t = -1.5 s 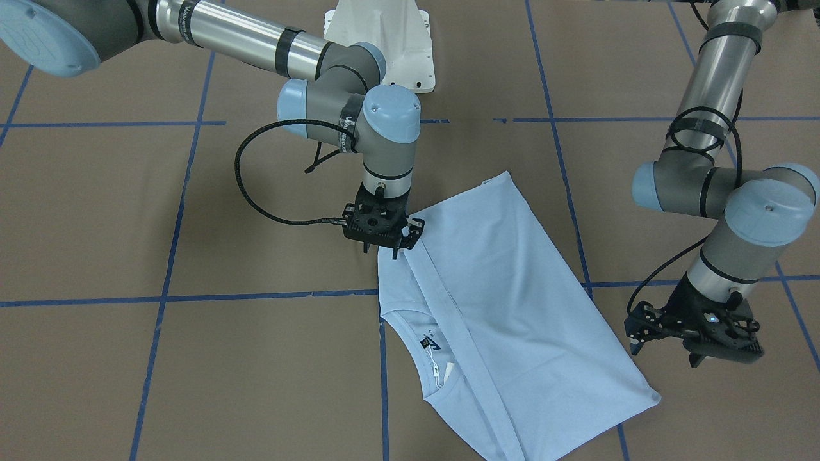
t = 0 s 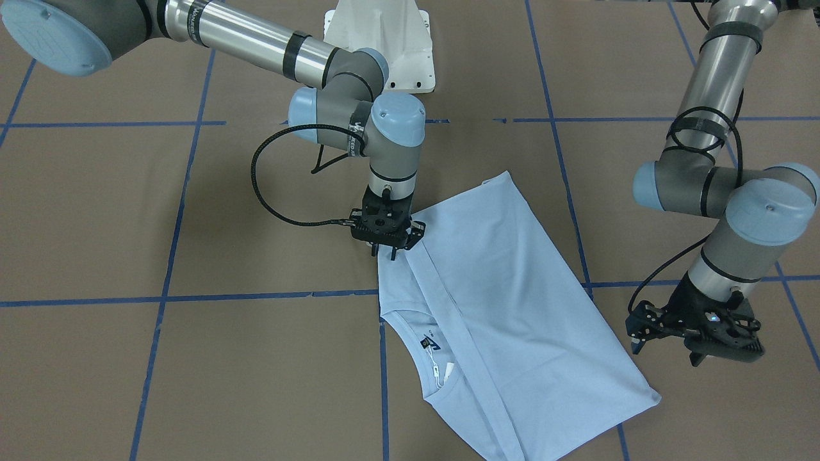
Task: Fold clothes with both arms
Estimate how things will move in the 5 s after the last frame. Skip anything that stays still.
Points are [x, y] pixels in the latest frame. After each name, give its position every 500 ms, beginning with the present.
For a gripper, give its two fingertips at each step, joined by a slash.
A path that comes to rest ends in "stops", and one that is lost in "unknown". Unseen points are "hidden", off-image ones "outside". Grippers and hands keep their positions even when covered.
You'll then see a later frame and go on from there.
light blue T-shirt: [507, 323] [507, 323] [507, 323] [507, 323] [472, 303] [423, 277] [398, 259] [394, 250] [390, 241] stops
robot's right gripper: [393, 256]/[375, 253] [392, 256]/[376, 253] [386, 255]/[382, 254] [386, 254]/[385, 254] [359, 243]/[359, 243] [310, 200]/[310, 200] [310, 148]/[310, 148] [320, 129]/[319, 129] [339, 122]/[312, 123] [345, 113]/[317, 119] [342, 116]/[322, 121]

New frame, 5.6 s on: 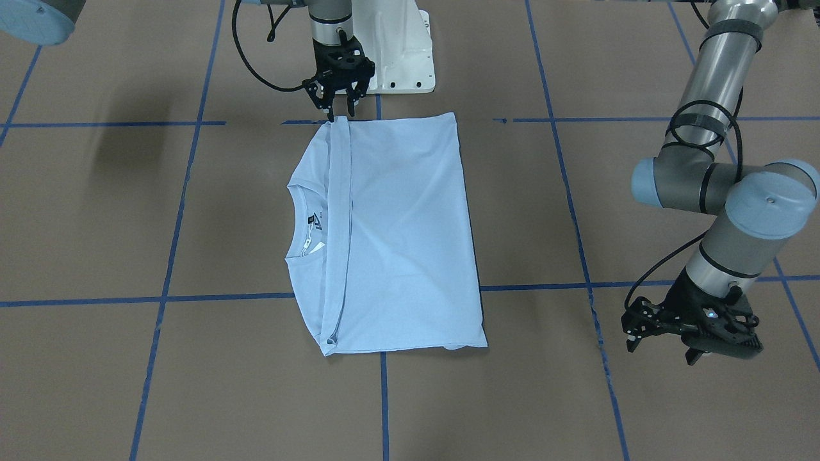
light blue T-shirt: [388, 237] [388, 237] [388, 237] [387, 235] [381, 226] [377, 220] stops
robot's right gripper: [351, 115]/[332, 120] [346, 118]/[337, 120] [343, 119]/[343, 120] [329, 121]/[329, 121] [322, 107]/[322, 107] [328, 106]/[311, 107] [339, 110]/[301, 115] [339, 117]/[315, 121] [328, 122]/[328, 122] [325, 123]/[325, 123] [315, 116]/[315, 116]

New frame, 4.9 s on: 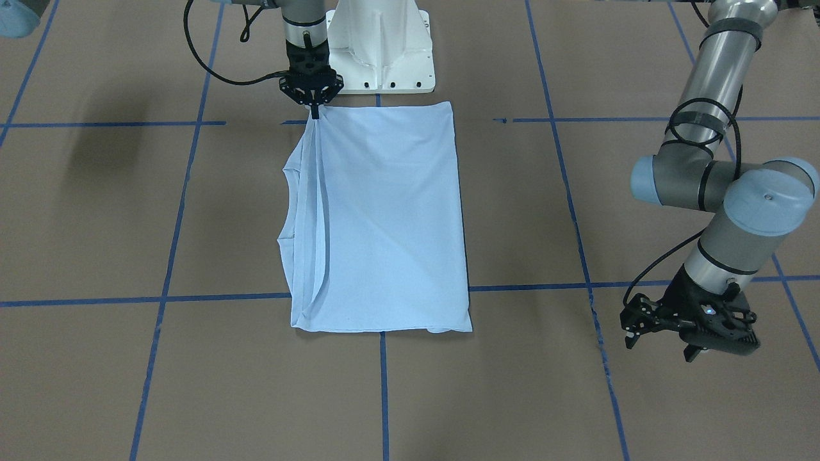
robot's left gripper: [683, 358]/[629, 346] [683, 358]/[629, 346] [664, 336]/[614, 324] [595, 230]/[554, 220] [520, 145]/[486, 140] [472, 121]/[449, 121] [454, 115]/[433, 118] [451, 114]/[432, 116] [441, 114]/[438, 114] stops
robot's right gripper: [316, 117]/[316, 117] [314, 114]/[309, 115] [334, 119]/[300, 122] [350, 118]/[311, 121] [342, 124]/[307, 127] [341, 126]/[306, 129] [341, 127]/[306, 130] [341, 127]/[306, 130] [338, 131]/[304, 133] [336, 135]/[304, 131] [335, 132]/[305, 122]

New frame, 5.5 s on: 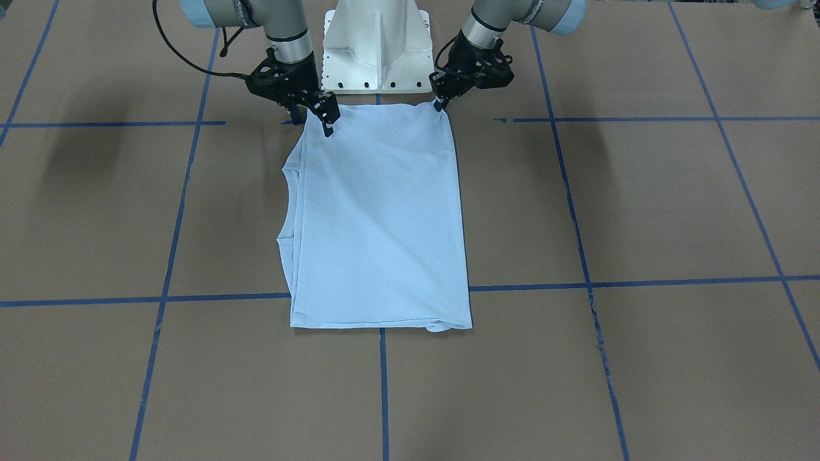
light blue T-shirt: [377, 220] [377, 220] [377, 220] [377, 220] [377, 220] [376, 208] [376, 195] [375, 181] [376, 190] [377, 213] [376, 218]
robot's left gripper: [437, 111]/[436, 111] [437, 111]/[436, 111] [437, 111]/[436, 111] [437, 111]/[436, 111] [437, 111]/[436, 111] [436, 109]/[435, 109] [430, 80]/[430, 80] [437, 44]/[435, 44] [448, 98]/[446, 98] [459, 152]/[458, 152] [462, 188]/[461, 188]
robot's right gripper: [329, 135]/[300, 124] [327, 136]/[300, 125] [326, 137]/[300, 127] [324, 138]/[301, 129] [324, 137]/[309, 131] [320, 133]/[318, 133] [316, 114]/[315, 113] [305, 87]/[303, 86] [310, 133]/[309, 133] [311, 180]/[309, 179] [319, 229]/[317, 228]

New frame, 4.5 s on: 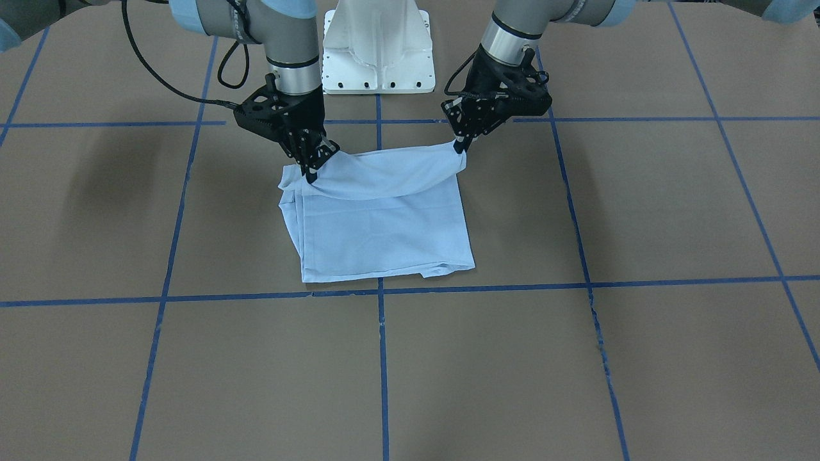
robot's left gripper: [459, 153]/[458, 153] [462, 189]/[461, 189] [464, 219]/[463, 220] [466, 233]/[465, 233] [473, 235]/[457, 236] [499, 234]/[456, 234] [500, 234]/[457, 234] [499, 232]/[455, 231] [500, 231]/[456, 230] [500, 228]/[456, 226] [502, 225]/[458, 223]
robot's right gripper: [312, 182]/[310, 181] [319, 230]/[318, 229] [323, 246]/[321, 245] [322, 247]/[320, 246] [327, 248]/[317, 244] [364, 221]/[322, 213] [379, 197]/[336, 197] [374, 206]/[332, 207] [365, 227]/[321, 227] [358, 268]/[311, 266] [352, 303]/[299, 301]

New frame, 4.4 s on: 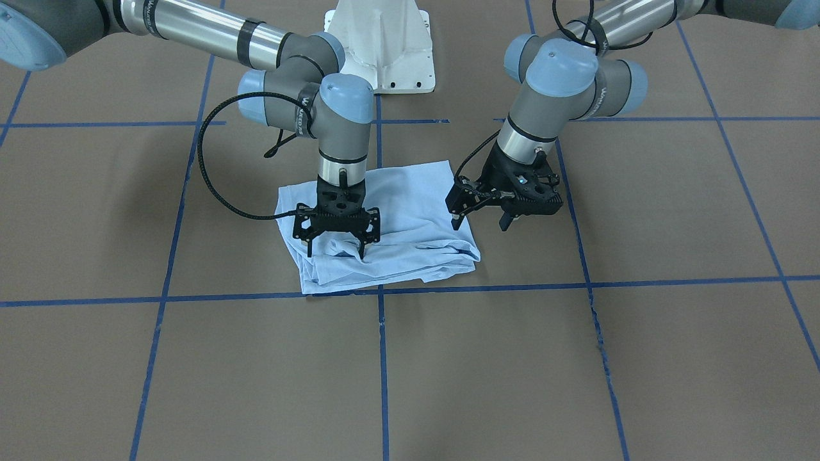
light blue T-shirt: [377, 228] [377, 228] [377, 228] [377, 228] [377, 228] [376, 229] [369, 238] stops
robot's left gripper: [500, 229]/[456, 228] [502, 225]/[458, 223] [502, 225]/[458, 223] [502, 225]/[458, 224] [502, 225]/[458, 223] [501, 225]/[457, 223] [501, 225]/[458, 223] [501, 228]/[458, 227] [483, 242]/[444, 249] [462, 255]/[446, 261] [458, 263]/[443, 271]
robot's right gripper: [359, 255]/[313, 253] [351, 302]/[298, 300] [364, 279]/[313, 277] [358, 246]/[326, 246] [348, 247]/[331, 247] [333, 261]/[331, 261] [324, 298]/[322, 298] [340, 309]/[306, 310] [331, 314]/[276, 319] stops

